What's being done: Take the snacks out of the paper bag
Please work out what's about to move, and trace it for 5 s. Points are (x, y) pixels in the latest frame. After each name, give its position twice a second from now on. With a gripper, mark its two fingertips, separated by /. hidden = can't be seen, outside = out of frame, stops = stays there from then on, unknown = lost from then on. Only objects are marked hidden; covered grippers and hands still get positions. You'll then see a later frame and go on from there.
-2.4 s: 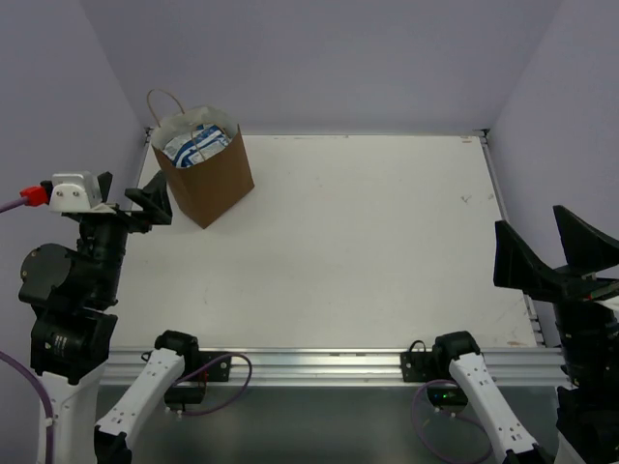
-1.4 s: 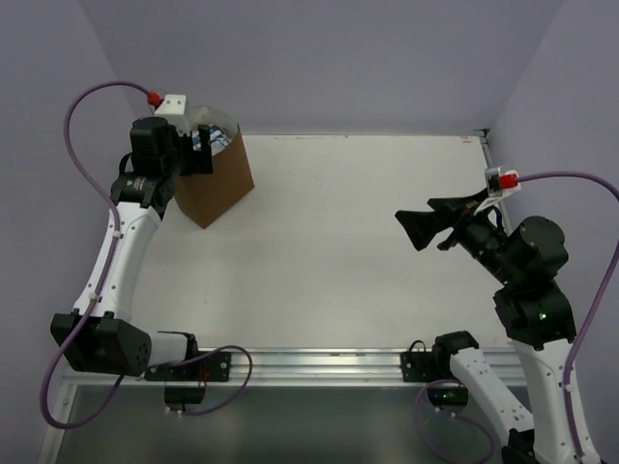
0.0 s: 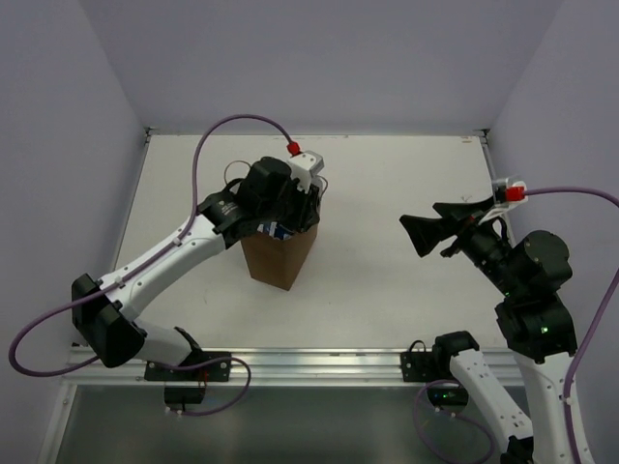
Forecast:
brown paper bag: (280, 227) (280, 227) (280, 227) (278, 225) (271, 213) (261, 217) stops
blue and white chip bag: (281, 210) (281, 210) (281, 210) (282, 209) (274, 206) (265, 211) (265, 216) (267, 218) (268, 213) (339, 176) (378, 181)
robot's left gripper: (307, 212)/(317, 218) (249, 171)/(286, 181) (231, 197)/(254, 199) (240, 191)/(240, 191) (238, 172)/(238, 172) (229, 175)/(229, 175) (236, 182)/(236, 182) stops
robot's right gripper: (403, 214)/(433, 202) (404, 214)/(435, 202) (404, 216)/(435, 204) (403, 218)/(435, 205) (351, 199)/(380, 182) (258, 205)/(292, 194) (249, 215)/(283, 214) (262, 218)/(269, 218) (270, 209)/(270, 209) (323, 166)/(323, 166) (379, 172)/(380, 172)

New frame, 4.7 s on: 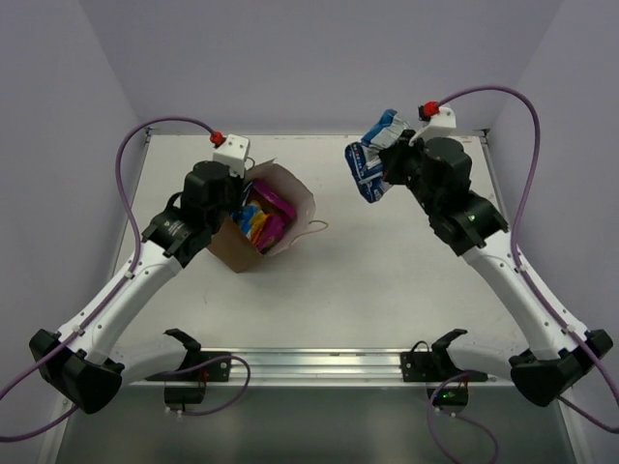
brown paper bag: (261, 218) (263, 219) (267, 220) (269, 220) (270, 222) (270, 221) (270, 219) (271, 219) (271, 220) (272, 221) (274, 229)
blue and white chip bag: (378, 157) (378, 201) stops
blue M&M's packet: (247, 218) (251, 219) (256, 220) (258, 221) (257, 224) (265, 216) (347, 190) (421, 204) (414, 234) (413, 229) (413, 228)
dark blue chip bag: (242, 201) (246, 202) (253, 203) (257, 203) (257, 206) (256, 206) (254, 205) (254, 205) (255, 205) (255, 207) (260, 211)
orange Fox's candy bag: (256, 230) (258, 231) (262, 233) (262, 234) (263, 237) (263, 236) (262, 233) (262, 233) (262, 233) (262, 235) (265, 241)
purple candy pouch: (274, 201) (277, 203) (283, 206) (285, 207) hidden (287, 209) (288, 209) (288, 209) (288, 209) (288, 211) (291, 216)
purple candy pouch: (270, 232) (272, 234) (275, 238) (274, 240) (274, 243) (274, 242) (273, 239) (273, 239) (273, 240) (272, 242) (274, 249)
robot's left gripper: (236, 182)/(236, 182) (243, 186)/(243, 186) (252, 187)/(252, 187) (255, 182)/(255, 182) (255, 183)/(255, 183) (253, 184)/(253, 184) (251, 184)/(251, 184) (251, 184)/(251, 184) (251, 184)/(251, 184) (252, 186)/(252, 186) (261, 193)/(261, 193)
robot's right gripper: (380, 152)/(380, 152) (368, 190)/(379, 191) (328, 166)/(350, 163) (268, 220)/(284, 219) (253, 224)/(268, 225) (265, 223)/(266, 223) (344, 185)/(345, 185) (422, 214)/(422, 214) (362, 195)/(389, 201) (262, 222)/(284, 220) (263, 235)/(283, 237)

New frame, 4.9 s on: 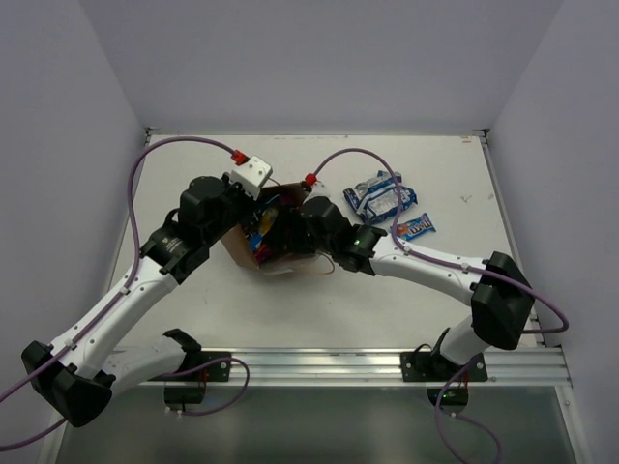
yellow snack bar: (268, 222) (268, 222) (269, 223) (321, 220) (365, 220) (345, 256) stops
light blue snack bar: (256, 239) (257, 241) (257, 241) (255, 239) (253, 237) (253, 236) (253, 237) (256, 241) (257, 242) (256, 238) (270, 225)
robot's right gripper: (264, 239)/(284, 240) (263, 231)/(277, 234) (270, 229)/(271, 229) (294, 219)/(294, 219) (366, 228)/(366, 228) (338, 255)/(357, 254) (315, 222)/(331, 205) (262, 256)/(272, 235) (248, 258)/(263, 235) (253, 243)/(254, 242) (272, 228)/(272, 227)

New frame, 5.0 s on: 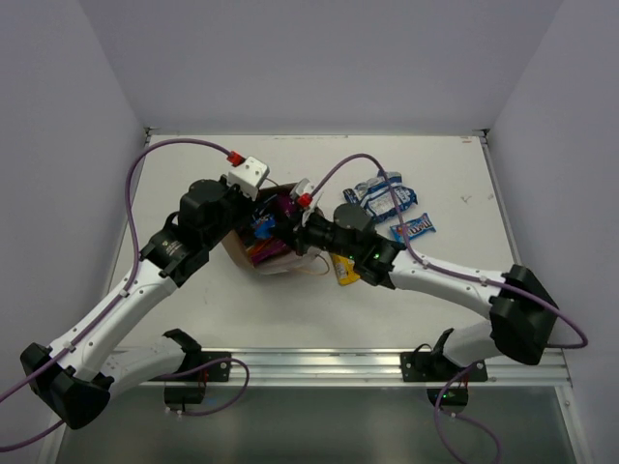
brown paper bag: (275, 229) (276, 228) (275, 226) (276, 228) (275, 226) (271, 225) (269, 226) (261, 220) (250, 223) (244, 223) (249, 227)
light blue snack bar: (265, 227) (355, 196) (386, 252) (389, 257) stops
dark blue chip bag: (259, 213) (259, 213) (258, 212) (259, 213) (259, 212) (257, 212) (261, 213) (286, 207) (329, 165) (307, 187) (317, 209)
orange Fox's candy bag: (263, 242) (262, 237) (261, 236) (261, 237) (260, 238) (258, 240) (258, 240) (252, 236) (248, 232) (238, 233) (245, 237)
purple candy pouch: (292, 218) (293, 218) (292, 216) (293, 217) hidden hidden hidden (277, 203) (262, 205) (257, 209) (264, 214)
purple candy pouch: (272, 248) (273, 246) (272, 246) (271, 246) (270, 247) (270, 248) (269, 248) (263, 239) (260, 232) (251, 241) (255, 244)
robot's left gripper: (258, 194)/(258, 194) (257, 193)/(257, 193) (257, 193)/(257, 193) (257, 194)/(257, 194) (258, 193)/(258, 193) (256, 194)/(256, 194) (254, 195)/(254, 195) (242, 191)/(242, 191) (209, 186)/(209, 186) (212, 179)/(212, 179) (241, 196)/(241, 196)
robot's right gripper: (270, 229)/(270, 229) (359, 205)/(360, 205) (377, 257)/(387, 257) (322, 200)/(343, 202) (257, 220)/(277, 229) (241, 213)/(260, 225) (253, 218)/(253, 218) (292, 200)/(292, 200) (339, 148)/(340, 148) (302, 184)/(308, 184) (326, 192)/(348, 184)

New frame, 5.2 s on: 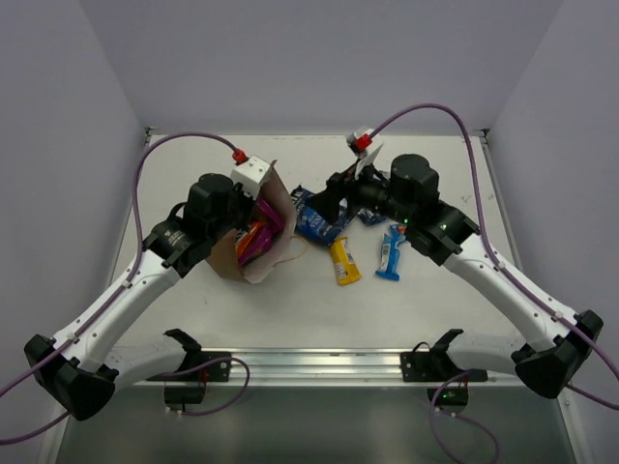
orange Fox's candy bag: (248, 238) (249, 239) (248, 242) (247, 244) (247, 244) (248, 245) (249, 243) (266, 228) (315, 199) (426, 163) (444, 175)
robot's left gripper: (252, 201)/(252, 201) (253, 202)/(253, 202) (249, 205)/(249, 205) (248, 204)/(248, 204) (247, 204)/(247, 204) (249, 204)/(249, 204) (249, 204)/(249, 204) (245, 203)/(245, 203) (236, 199)/(236, 199) stops
robot's right gripper: (307, 199)/(326, 182) (261, 254)/(276, 240) (251, 250)/(269, 245) (252, 233)/(269, 231) (245, 235)/(261, 234) (247, 238)/(262, 239) (250, 236)/(251, 236) (259, 229)/(260, 229) (315, 180)/(315, 180) (435, 137)/(436, 137) (450, 156)/(461, 166)

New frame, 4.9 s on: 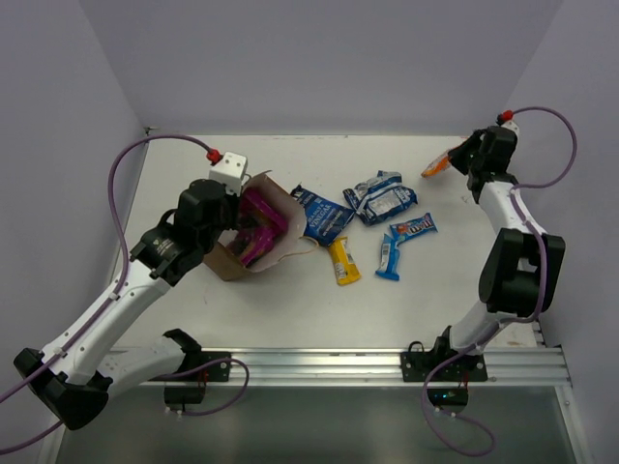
orange Fox's candy bag: (443, 162) (447, 202) stops
purple candy pouch: (262, 213) (263, 213) (263, 212) (261, 210) (259, 208) (264, 195) (295, 148) (330, 129) (328, 167) stops
robot's left gripper: (233, 199)/(233, 199) (239, 200)/(239, 200) (238, 200)/(238, 200) (236, 203)/(236, 203) (235, 204)/(235, 204) (231, 201)/(231, 201) (220, 200)/(220, 200) (213, 200)/(213, 200) (207, 195)/(207, 195) (218, 191)/(218, 191) (230, 199)/(230, 199)
robot's right gripper: (450, 152)/(452, 154) (394, 158)/(419, 161) (266, 234)/(280, 212) (255, 219)/(272, 200) (261, 211)/(261, 210) (272, 196)/(272, 196) (294, 127)/(294, 126) (352, 87)/(352, 87) (330, 151)/(330, 151) (310, 148)/(332, 131) (269, 240)/(274, 210)

